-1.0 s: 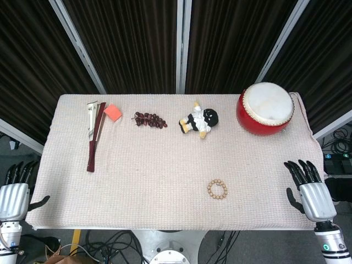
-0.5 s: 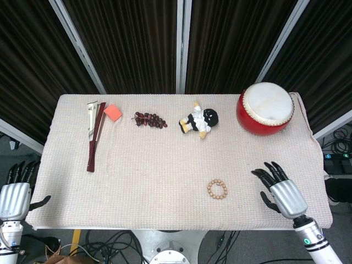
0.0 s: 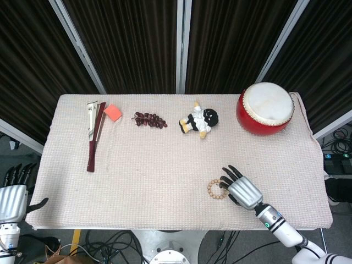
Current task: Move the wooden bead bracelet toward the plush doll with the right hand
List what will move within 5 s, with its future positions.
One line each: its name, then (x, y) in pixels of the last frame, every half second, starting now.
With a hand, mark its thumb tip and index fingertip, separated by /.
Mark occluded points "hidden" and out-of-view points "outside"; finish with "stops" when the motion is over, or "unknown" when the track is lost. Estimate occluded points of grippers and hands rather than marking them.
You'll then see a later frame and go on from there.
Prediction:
wooden bead bracelet: (217, 189) (217, 189) (217, 190) (216, 186) (223, 170) (230, 163) (226, 161) (221, 161) (215, 163) (215, 164) (217, 166)
left robot hand: (48, 199)/(36, 164) (48, 199)/(36, 164) (48, 200)/(36, 165) (52, 200)/(42, 165) (55, 199)/(46, 164) stops
right robot hand: (229, 195)/(220, 186) (224, 195)/(218, 190) (222, 195)/(218, 191) (221, 188)/(219, 184) (227, 173)/(222, 171) (227, 163)/(219, 166) (223, 162)/(213, 168) (220, 163)/(209, 169) (213, 164)/(204, 172) (213, 167)/(205, 174) (216, 168)/(208, 175)

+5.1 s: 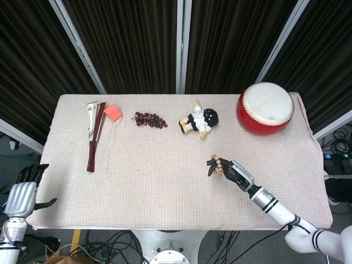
wooden bead bracelet: (217, 166) (216, 168) (215, 169) (215, 171) (217, 171) (219, 171) (222, 169) (223, 162) (224, 158) (220, 158) (205, 161)
right robot hand: (217, 168)/(209, 175) (217, 169)/(209, 179) (215, 172)/(209, 182) (219, 173)/(211, 183) (224, 173)/(215, 184) (227, 173)/(217, 184) (230, 172)/(217, 180) (234, 170)/(217, 174) (237, 168)/(220, 170) (227, 172)/(217, 166) (224, 181)/(223, 158)

